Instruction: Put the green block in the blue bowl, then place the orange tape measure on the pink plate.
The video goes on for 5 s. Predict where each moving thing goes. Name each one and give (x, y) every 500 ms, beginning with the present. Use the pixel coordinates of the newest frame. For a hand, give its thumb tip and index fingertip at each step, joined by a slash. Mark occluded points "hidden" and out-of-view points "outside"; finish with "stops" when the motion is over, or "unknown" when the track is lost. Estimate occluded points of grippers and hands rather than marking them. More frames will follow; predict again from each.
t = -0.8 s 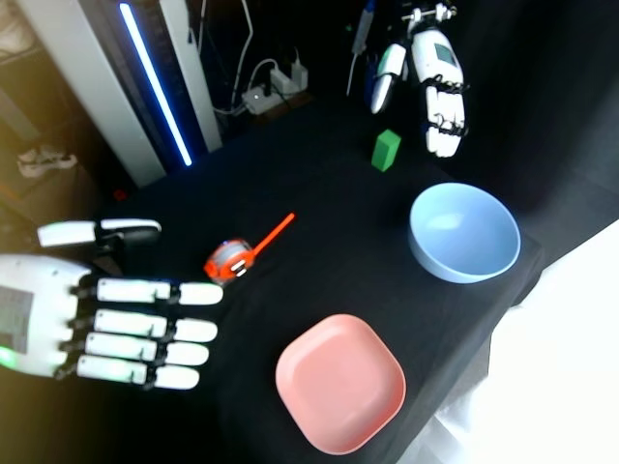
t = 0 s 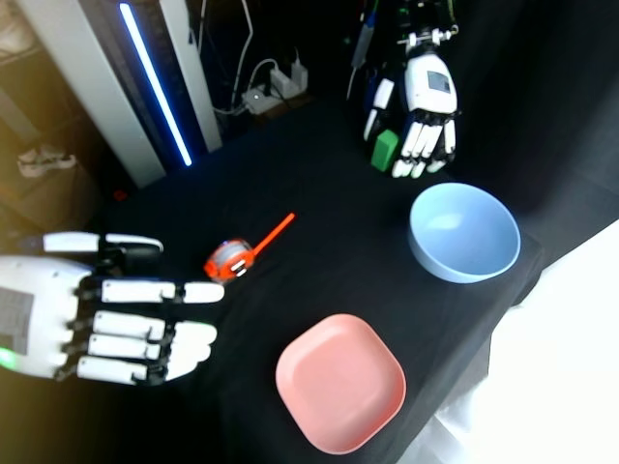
green block: (386, 150) (410, 163) (435, 176) (454, 194) (454, 234) (454, 240) stops
orange tape measure: (231, 261) (231, 261) (231, 261) (231, 261) (231, 261) (231, 261) (231, 261) (232, 261) (230, 258) (226, 254) (287, 310)
left robot hand: (161, 247)/(223, 292) (164, 249)/(225, 295) (167, 251)/(227, 297) (170, 252)/(229, 300) (171, 253)/(232, 299) (188, 218)/(260, 241) (203, 233)/(271, 245) (214, 248)/(269, 261) (220, 241)/(268, 253) (223, 234)/(268, 245) (275, 265)/(347, 307)
right robot hand: (367, 138)/(397, 175) (392, 154)/(420, 189) (418, 170)/(444, 203) (432, 185)/(463, 220) (404, 198)/(464, 246) (366, 147)/(427, 177) (348, 119)/(413, 139) (350, 116)/(421, 135) (351, 116)/(424, 136) (350, 119)/(423, 142) (348, 120)/(417, 144)

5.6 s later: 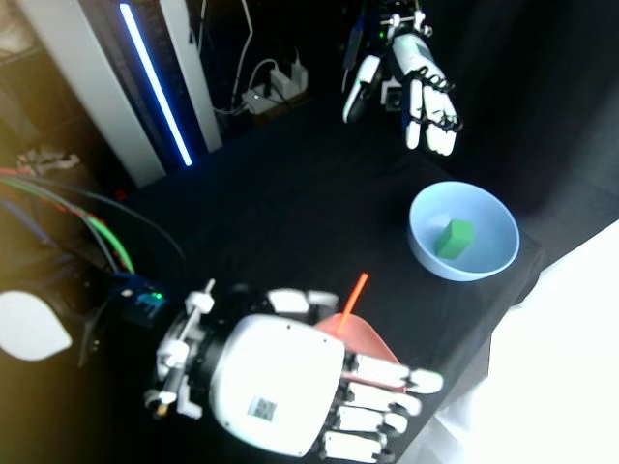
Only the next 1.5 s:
left robot hand: (337, 302)/(441, 383) (261, 217)/(363, 281) (181, 148)/(205, 189) (157, 121)/(130, 136)
right robot hand: (346, 121)/(411, 147) (349, 110)/(417, 129) (345, 76)/(426, 87) (340, 52)/(430, 65)

